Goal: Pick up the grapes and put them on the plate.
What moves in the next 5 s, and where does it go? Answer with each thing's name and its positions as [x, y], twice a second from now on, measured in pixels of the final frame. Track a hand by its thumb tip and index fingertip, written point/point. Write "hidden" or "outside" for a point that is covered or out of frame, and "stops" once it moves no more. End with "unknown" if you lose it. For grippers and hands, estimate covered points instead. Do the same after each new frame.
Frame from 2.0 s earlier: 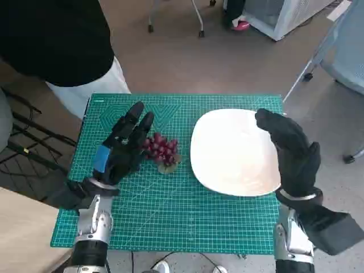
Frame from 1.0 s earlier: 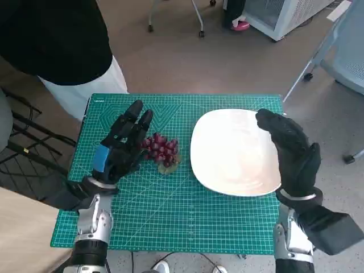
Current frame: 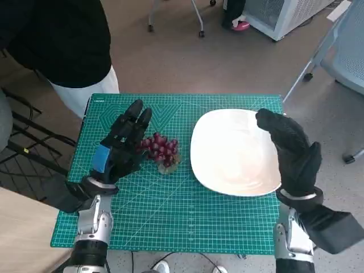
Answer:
left robot hand: [143, 156]/[139, 101] [143, 155]/[139, 101] [147, 156]/[136, 98] [152, 156]/[133, 94] [153, 161]/[137, 103] [157, 165]/[144, 106] [162, 165]/[148, 111] [166, 165]/[151, 119] [166, 166]/[152, 125] [165, 166]/[152, 125] [161, 164]/[151, 125]
person's hand, right in image: outside outside outside outside outside outside outside outside outside [124, 36]/[133, 41] [148, 27]/[152, 32]

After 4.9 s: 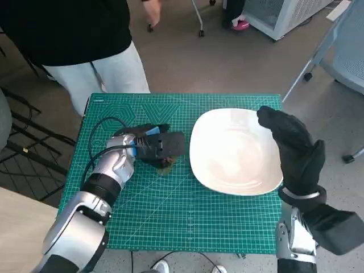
bunch of red grapes: [153, 152] [143, 148] [139, 147] [138, 147] [137, 147] [138, 146] [140, 142] [142, 138] [141, 134] [141, 129] [146, 124]
left robot hand: [163, 166]/[152, 125] [152, 158]/[146, 125] [147, 155]/[144, 129] [146, 155]/[143, 130] [146, 155]/[142, 130] [146, 153]/[143, 129] [149, 149]/[145, 125] [151, 146]/[147, 121] [150, 142]/[145, 115] [149, 138]/[143, 108] [155, 134]/[148, 102]
right robot hand: [321, 142]/[262, 109] [321, 142]/[262, 109] [321, 141]/[263, 108] [321, 140]/[263, 107] [321, 140]/[262, 107] [319, 139]/[261, 106] [318, 138]/[260, 106] [316, 138]/[259, 106] [315, 136]/[258, 105] stops
person's hand, right in image: [149, 22]/[153, 27] [143, 47]/[146, 52] [154, 55]/[158, 59] [159, 56]/[161, 61] [163, 57]/[164, 62] stops

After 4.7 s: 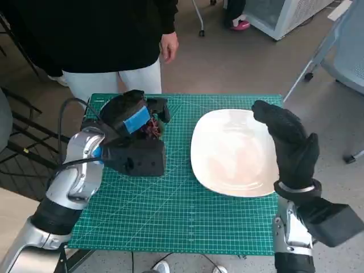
bunch of red grapes: [140, 127] [149, 122] [167, 115] [217, 103] [239, 105] [244, 108] [245, 108] hidden hidden [247, 162] [249, 162]
left robot hand: [149, 136]/[142, 106] [158, 132]/[152, 99] [176, 126]/[170, 90] [227, 116]/[225, 76] [248, 118]/[248, 78] [252, 120]/[253, 82] [253, 123]/[256, 85] [248, 127]/[258, 85] [236, 124]/[250, 81] [213, 119]/[226, 69] [177, 108]/[179, 50]
right robot hand: [314, 135]/[257, 104] [314, 135]/[257, 103] [318, 137]/[261, 104] [340, 148]/[278, 108] [351, 157]/[291, 112] [355, 160]/[297, 115] [353, 158]/[297, 115] [352, 157]/[295, 115] [349, 156]/[293, 113] [347, 154]/[290, 111] [344, 151]/[286, 108]

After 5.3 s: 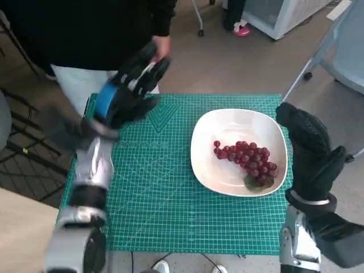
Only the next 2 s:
left robot hand: [158, 100]/[154, 44] [142, 123]/[141, 71] [144, 127]/[145, 75] [146, 129]/[147, 77] [147, 133]/[149, 80]
right robot hand: [342, 148]/[282, 106] [338, 147]/[278, 108] [339, 146]/[278, 108] [337, 147]/[276, 109] [337, 150]/[277, 111]

